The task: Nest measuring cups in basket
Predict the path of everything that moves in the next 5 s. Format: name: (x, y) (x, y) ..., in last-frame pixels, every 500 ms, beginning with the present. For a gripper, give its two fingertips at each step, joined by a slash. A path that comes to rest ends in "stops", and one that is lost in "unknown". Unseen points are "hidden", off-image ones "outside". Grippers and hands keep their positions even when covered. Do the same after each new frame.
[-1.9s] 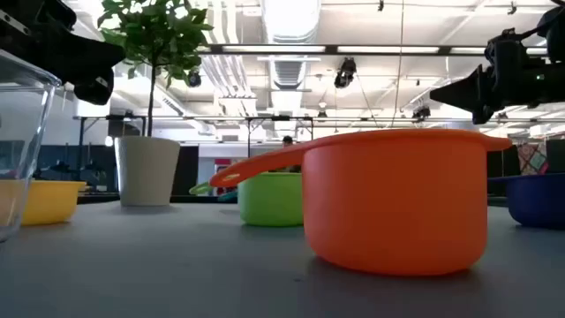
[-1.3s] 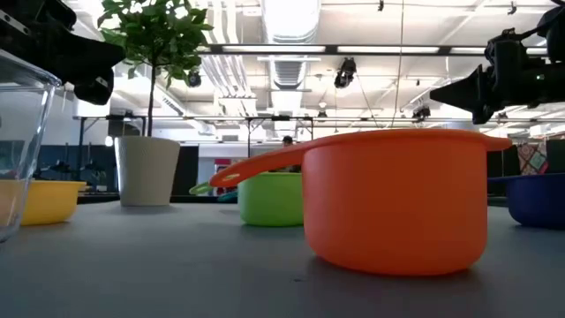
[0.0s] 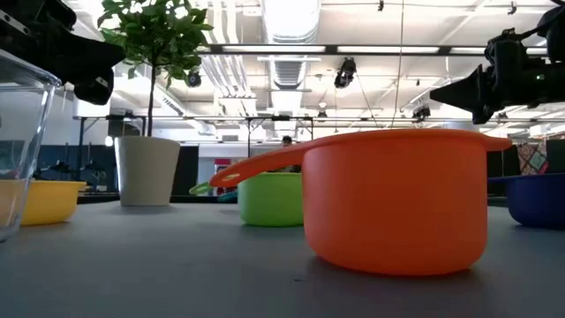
robot's right gripper: (430, 110)/(430, 110) (430, 110)/(430, 110) (430, 110)/(430, 110) (428, 78)/(427, 78) (428, 65)/(427, 68) (422, 88)/(421, 92) (423, 114)/(420, 121) (373, 113)/(371, 124) (395, 128)/(392, 138) (345, 111)/(345, 124) (297, 148)/(301, 157)

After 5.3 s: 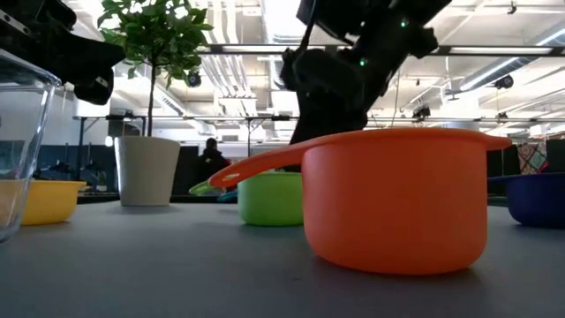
orange measuring cup: (386, 197) (386, 197) (386, 197) (386, 197) (386, 197) (387, 197) (387, 197) (388, 197) (382, 192) (376, 184) (392, 197)
green measuring cup: (273, 198) (283, 189) (308, 146) (349, 68) (378, 67) (379, 114) (381, 162) (382, 181) (376, 175) (366, 166) (377, 176)
robot's right gripper: (284, 171)/(293, 178) (299, 196)/(304, 198) (306, 153)/(306, 153) (359, 83)/(359, 83) (381, 97)/(381, 97) (383, 110)/(384, 111) (388, 109)/(394, 120) (369, 101)/(374, 116) (368, 164)/(370, 172) (350, 123)/(353, 147) (361, 157)/(351, 177)

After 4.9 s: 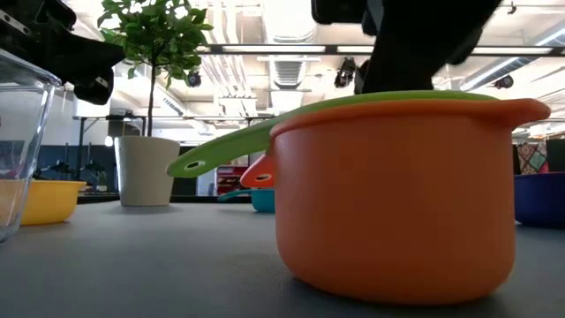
orange measuring cup: (392, 197) (392, 197) (404, 187) (385, 194) (369, 195) (364, 195) stops
green measuring cup: (377, 176) (377, 176) (397, 167) (382, 178) (365, 183) (361, 186) stops
dark blue measuring cup: (539, 199) (539, 199) (539, 199) (539, 199) (539, 199) (539, 199) (539, 199) (545, 199) (546, 199) stops
robot's right gripper: (357, 133)/(350, 159) (355, 168)/(345, 184) (373, 175)/(372, 175) (353, 164)/(353, 164) (345, 171)/(337, 170) (407, 129)/(397, 136) (454, 160)/(449, 164) (473, 184)/(472, 185) (494, 181)/(483, 186) (511, 208)/(491, 205) (502, 201)/(493, 201)

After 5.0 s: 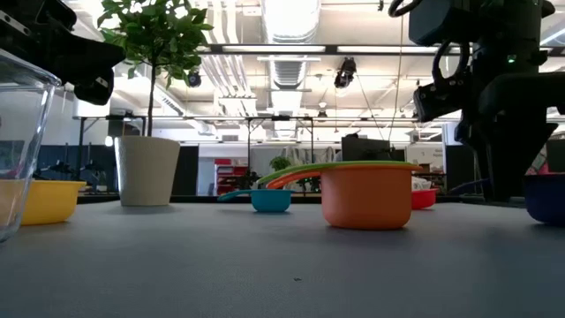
orange measuring cup: (361, 194) (362, 194) (363, 194) (364, 193) (366, 193) (368, 193) (376, 191) (384, 189) (392, 190) (400, 193) (408, 195)
green measuring cup: (358, 187) (360, 187) (361, 187) (362, 186) (365, 187) (367, 187) (375, 185) (383, 182) (391, 184) (399, 186) (407, 188)
dark blue measuring cup: (551, 198) (491, 177) (432, 156) (373, 135) (370, 158) (367, 181) (374, 178) (381, 175) (389, 176) (398, 179) (406, 181)
robot's right gripper: (502, 201)/(493, 201) (461, 162)/(455, 166) (337, 56)/(336, 69) (310, 120)/(310, 127) (313, 127)/(310, 137) (325, 122)/(310, 136) (313, 120)/(305, 137) (324, 178)/(314, 178) (330, 170)/(327, 166) (338, 172)/(343, 172) (345, 173)/(348, 173)

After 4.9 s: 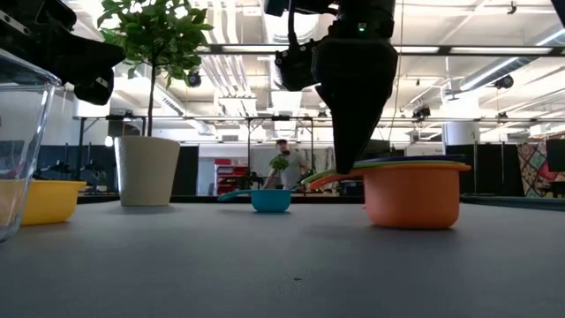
orange measuring cup: (406, 195) (414, 194) (421, 192) (423, 194) (426, 194) (426, 194) (426, 194) (428, 194) (437, 193) (446, 192) (438, 192)
green measuring cup: (405, 188) (414, 187) (420, 186) (423, 187) (426, 187) (426, 187) (426, 187) (427, 187) (436, 183) (446, 180) (437, 182)
dark blue measuring cup: (404, 181) (413, 180) (419, 180) (422, 180) (425, 181) (425, 181) (425, 181) (427, 180) (436, 173) (446, 167) (437, 171)
robot's right gripper: (344, 173)/(348, 173) (348, 173)/(349, 174) (355, 174)/(356, 175) (370, 177)/(373, 175) (354, 146)/(370, 148) (353, 154)/(380, 159) (357, 136)/(388, 164) (358, 166)/(390, 187) (361, 183)/(389, 196) (383, 190)/(392, 194) (351, 159)/(353, 161)

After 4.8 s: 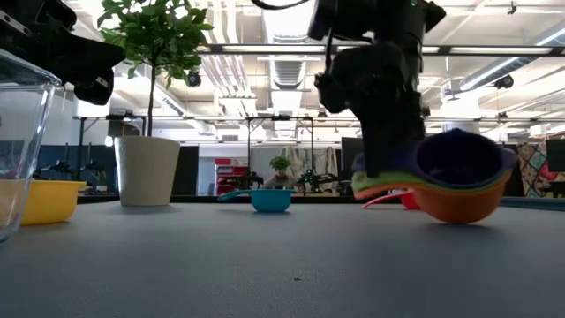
orange measuring cup: (451, 191) (418, 194) stops
green measuring cup: (451, 178) (416, 189) stops
dark blue measuring cup: (452, 163) (415, 183) stops
robot's left gripper: (124, 54)/(124, 54) (124, 54)/(124, 54) (124, 54)/(124, 54) (124, 55)/(124, 55) (124, 54)/(124, 54) (124, 54)/(124, 54) (124, 54)/(124, 54) (138, 30)/(138, 30) (162, 41)/(162, 41) (95, 129)/(91, 126) (84, 187)/(58, 193)
robot's right gripper: (370, 177)/(374, 181) (352, 157)/(352, 158) (327, 145)/(326, 149) (349, 100)/(345, 106) (406, 49)/(398, 60) (405, 66)/(396, 74) (396, 72)/(390, 77) (394, 69)/(390, 73) (395, 71)/(391, 74) stops

